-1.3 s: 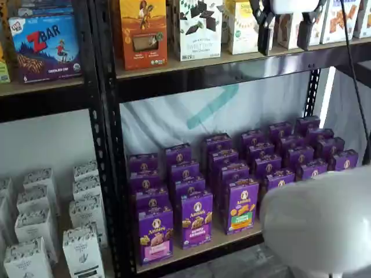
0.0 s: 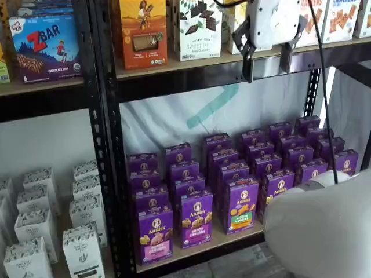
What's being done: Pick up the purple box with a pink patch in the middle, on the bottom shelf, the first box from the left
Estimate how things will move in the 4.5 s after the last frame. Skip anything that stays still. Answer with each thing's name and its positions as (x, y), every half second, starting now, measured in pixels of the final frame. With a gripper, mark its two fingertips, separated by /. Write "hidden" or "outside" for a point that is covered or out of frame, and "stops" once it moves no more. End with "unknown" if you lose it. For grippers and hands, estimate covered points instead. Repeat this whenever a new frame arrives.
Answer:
white gripper with black fingers: (250, 82)/(286, 74) (241, 108)/(276, 99) (233, 134)/(267, 125) (226, 158)/(257, 149) (219, 176)/(249, 167) (210, 190)/(241, 181) (201, 204)/(230, 195) (192, 211)/(221, 202) (186, 213)/(213, 206) (179, 216)/(204, 209)

